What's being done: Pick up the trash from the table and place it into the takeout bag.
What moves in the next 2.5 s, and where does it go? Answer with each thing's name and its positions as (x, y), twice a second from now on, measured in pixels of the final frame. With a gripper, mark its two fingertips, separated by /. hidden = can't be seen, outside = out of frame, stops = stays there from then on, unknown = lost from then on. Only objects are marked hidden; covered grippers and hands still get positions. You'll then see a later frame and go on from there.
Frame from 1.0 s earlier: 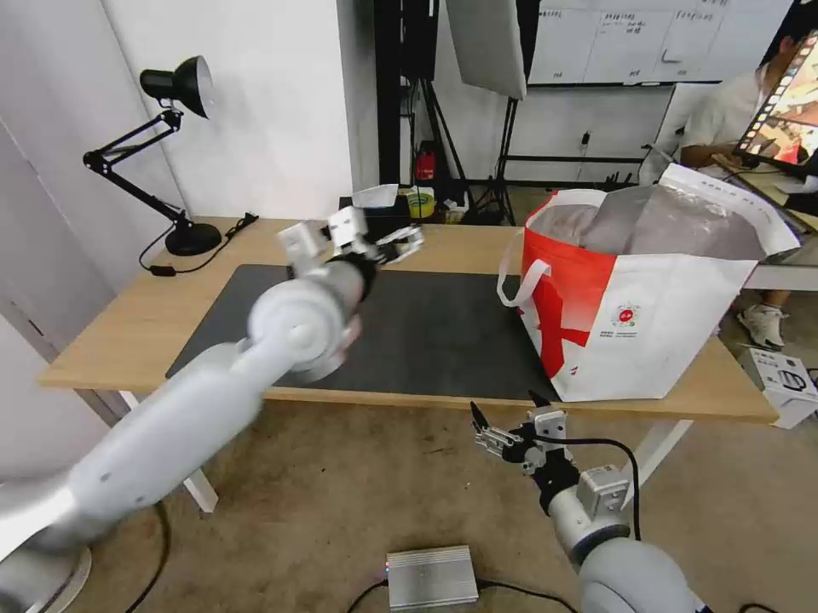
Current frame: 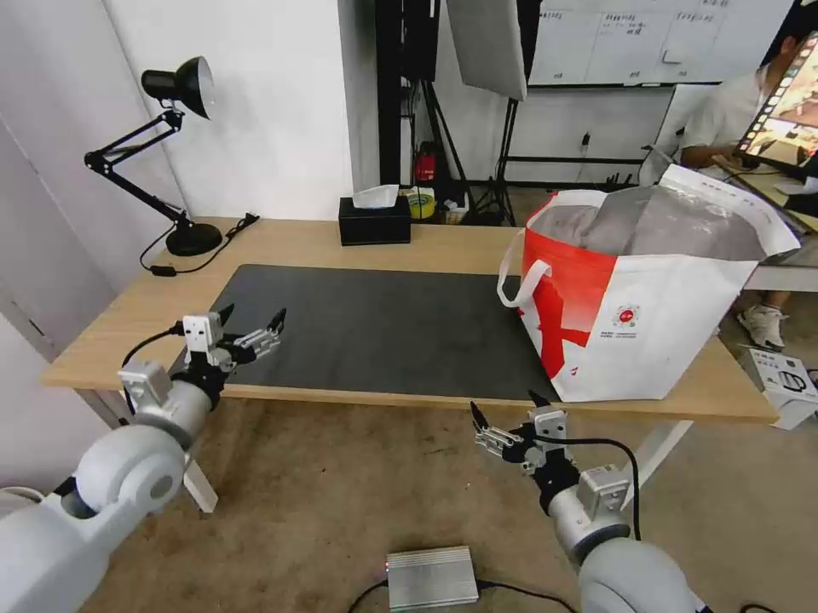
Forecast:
robot's left gripper: (231, 307)/(286, 310) (227, 337)/(280, 340) (218, 351)/(272, 353) (206, 361)/(262, 361) (202, 372)/(258, 371) (202, 372)/(258, 371)

